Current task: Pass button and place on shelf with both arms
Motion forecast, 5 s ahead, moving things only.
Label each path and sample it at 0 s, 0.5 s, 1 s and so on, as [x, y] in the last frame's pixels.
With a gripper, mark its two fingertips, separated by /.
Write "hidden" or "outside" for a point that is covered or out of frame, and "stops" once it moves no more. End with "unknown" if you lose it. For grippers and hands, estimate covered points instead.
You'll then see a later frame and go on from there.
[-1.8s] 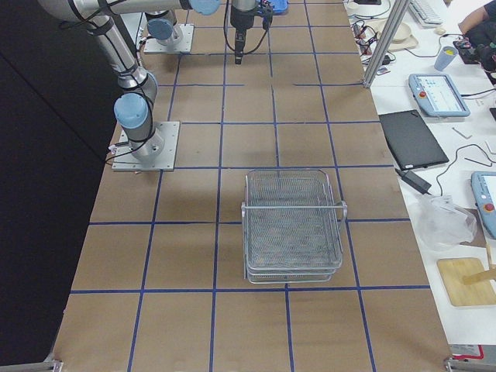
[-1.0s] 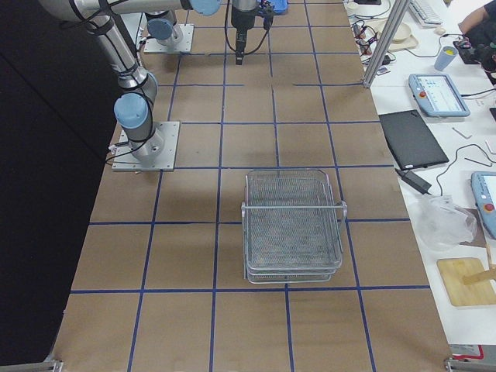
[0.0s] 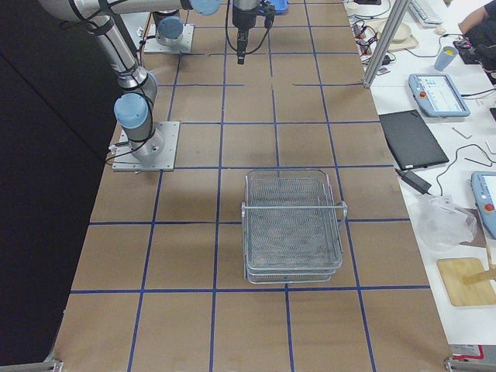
robot's left gripper: outside outside outside outside/[264, 1] outside/[263, 4] outside/[263, 5] outside/[266, 1] outside outside [268, 4]/[261, 6] [264, 12]/[256, 13]
robot's right gripper: [243, 49]/[241, 64] [246, 48]/[244, 63] [245, 50]/[242, 65] [246, 53]/[244, 68] [250, 46]/[242, 62] [253, 33]/[240, 50] [259, 18]/[241, 32] [264, 11]/[243, 21] [265, 9]/[244, 18] [266, 12]/[245, 19] [277, 23]/[255, 24]

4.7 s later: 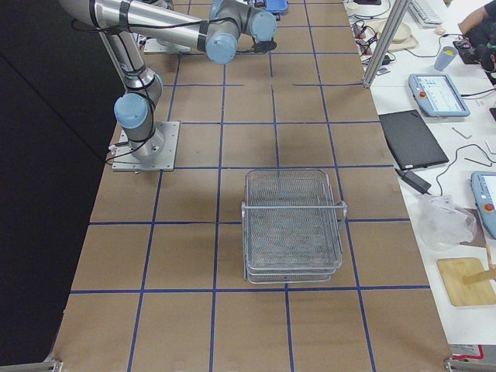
robot's left gripper: [266, 7]/[258, 8] [264, 14]/[255, 16] [268, 19]/[260, 22] [266, 22]/[258, 25] [266, 22]/[258, 25] [267, 21]/[259, 24] [268, 21]/[259, 24] [268, 21]/[259, 24] [268, 20]/[259, 23] [271, 16]/[254, 22] [272, 14]/[253, 20]
robot's right gripper: [270, 16]/[248, 20] [279, 24]/[256, 24] [276, 23]/[254, 24] [273, 26]/[252, 27] [271, 27]/[250, 28] [268, 25]/[247, 27] [267, 25]/[246, 27] [265, 25]/[247, 27] stops

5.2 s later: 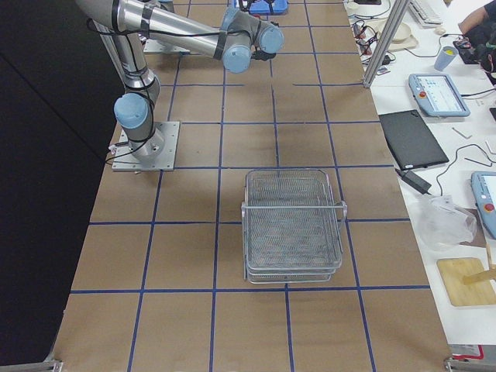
red-capped push button: hidden hidden hidden hidden [283, 166] [283, 171] [283, 181] [283, 184] stops
robot's left gripper: [272, 13]/[253, 19] [276, 4]/[259, 11] outside/[261, 6] outside outside stops
robot's right gripper: [263, 27]/[254, 28] [269, 41]/[260, 44] [264, 72]/[256, 78] [257, 110]/[253, 118] [279, 145]/[278, 155] [289, 167]/[288, 177] [285, 172]/[284, 183] [286, 166]/[285, 186] [277, 127]/[276, 149] [267, 74]/[263, 90] [244, 42]/[241, 57]

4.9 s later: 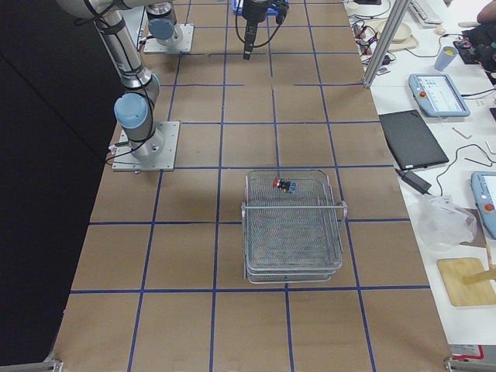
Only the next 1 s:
robot's right gripper: [246, 43]/[243, 57] [236, 43]/[233, 58] [241, 45]/[238, 60]

